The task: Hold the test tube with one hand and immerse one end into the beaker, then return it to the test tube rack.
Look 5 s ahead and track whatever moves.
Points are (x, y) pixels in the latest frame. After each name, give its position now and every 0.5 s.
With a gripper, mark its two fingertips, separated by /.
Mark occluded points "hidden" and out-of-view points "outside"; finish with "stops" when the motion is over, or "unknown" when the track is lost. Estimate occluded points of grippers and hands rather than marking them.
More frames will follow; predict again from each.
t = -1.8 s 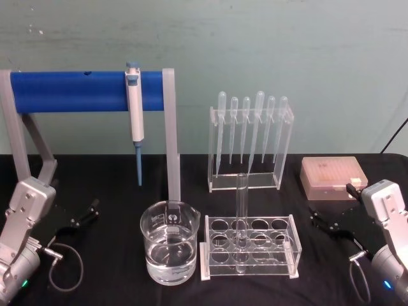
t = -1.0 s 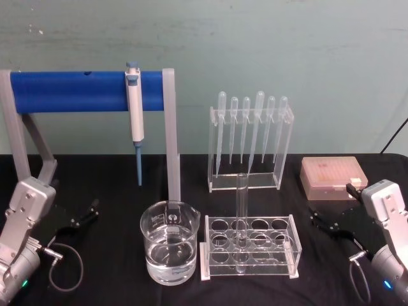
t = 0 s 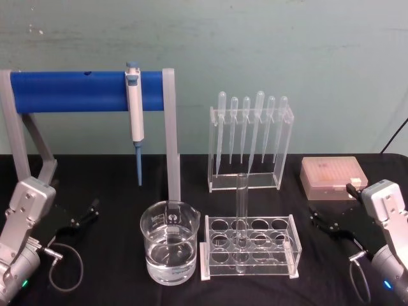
glass test tube: (242, 223) (242, 223) (242, 223) (242, 223) (242, 223) (242, 223) (242, 223) (248, 208) (251, 189) (252, 186) (252, 185)
robot's right gripper: (312, 208)/(347, 189) (312, 208)/(347, 189) (314, 210)/(350, 191) (319, 229)/(356, 207) (263, 230)/(294, 209) (229, 208)/(259, 190) (222, 200)/(249, 183) (234, 176)/(241, 172) (234, 155)/(242, 148) stops

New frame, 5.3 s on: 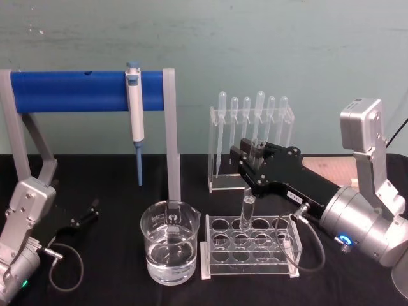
glass test tube: (252, 185) (252, 185) (252, 185) (248, 181) (209, 166) (166, 180) (171, 196) (170, 206) (173, 212) stops
robot's right gripper: (234, 152)/(242, 146) (234, 152)/(242, 146) (234, 152)/(242, 146) (231, 148)/(239, 141) (186, 131)/(194, 124) (144, 149)/(152, 142) (149, 168)/(157, 160) (146, 178)/(153, 170) (151, 185)/(158, 177) (153, 189)/(160, 182) (153, 190)/(160, 182)

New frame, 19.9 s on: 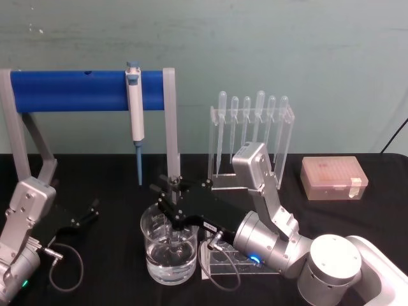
glass test tube: (174, 215) (174, 215) (174, 215) (178, 167) (205, 164) (232, 171) (245, 187) (245, 200) (246, 210) (244, 221) (240, 226)
robot's right gripper: (153, 190)/(160, 182) (153, 190)/(160, 182) (154, 190)/(160, 182) (159, 133)/(166, 126) (180, 131)/(187, 124) (218, 138)/(226, 131) (227, 157)/(235, 151) (228, 170)/(236, 163) (229, 181)/(236, 175) (228, 191)/(235, 185) (219, 193)/(237, 178)

